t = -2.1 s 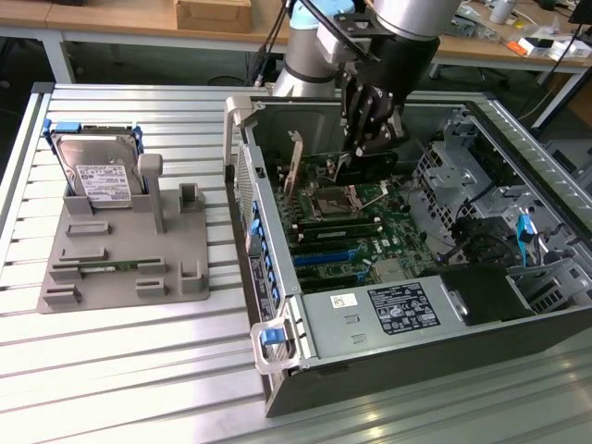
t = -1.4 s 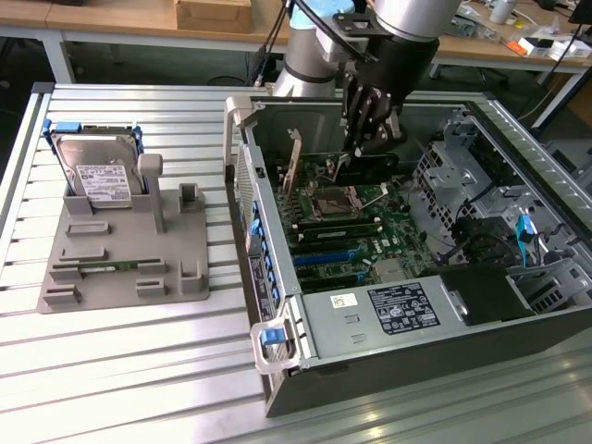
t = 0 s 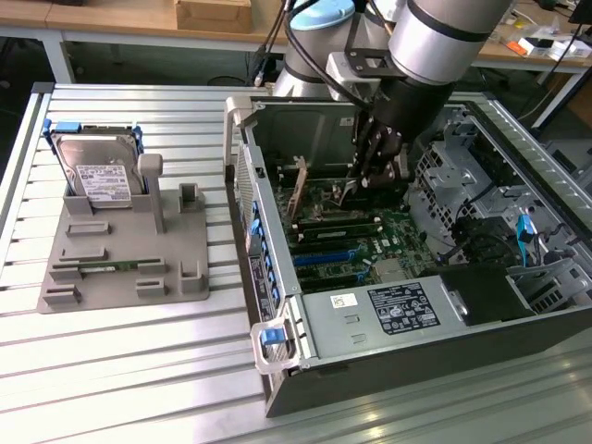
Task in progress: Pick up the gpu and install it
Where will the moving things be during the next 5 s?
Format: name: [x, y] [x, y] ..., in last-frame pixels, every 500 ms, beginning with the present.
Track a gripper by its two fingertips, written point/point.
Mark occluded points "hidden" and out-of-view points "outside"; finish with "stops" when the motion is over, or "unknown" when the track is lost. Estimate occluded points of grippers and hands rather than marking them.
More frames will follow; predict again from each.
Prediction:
black graphics card: [350, 198] [348, 212] [346, 222] [342, 230] [338, 235] [334, 238] [330, 241] stops
gripper: [355, 182]/[359, 192] [356, 194]/[360, 204] [353, 209]/[356, 219] [348, 217]/[351, 227] [342, 223]/[345, 233] [339, 226]/[342, 236] [333, 228]/[336, 239] stops

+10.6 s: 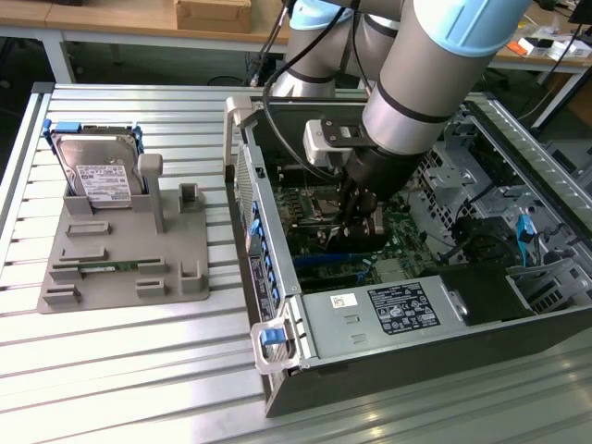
gripper: [340, 228]/[343, 238] [338, 230]/[341, 240] [333, 230]/[336, 241] [332, 231]/[335, 241] stops

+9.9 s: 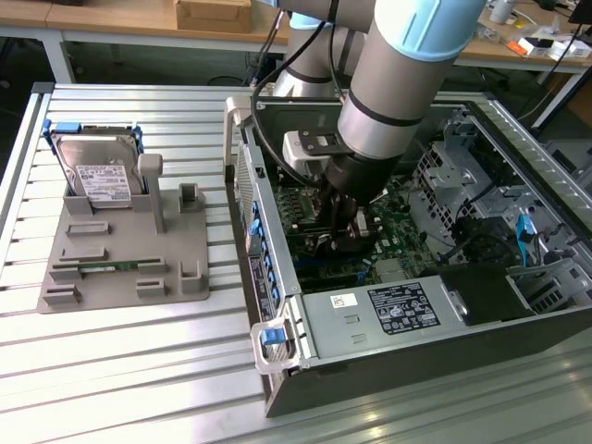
gripper: [324, 229]/[332, 252] [332, 205]/[337, 219] [359, 210]/[359, 212] [333, 221]/[333, 223] [326, 230]/[326, 232] stops

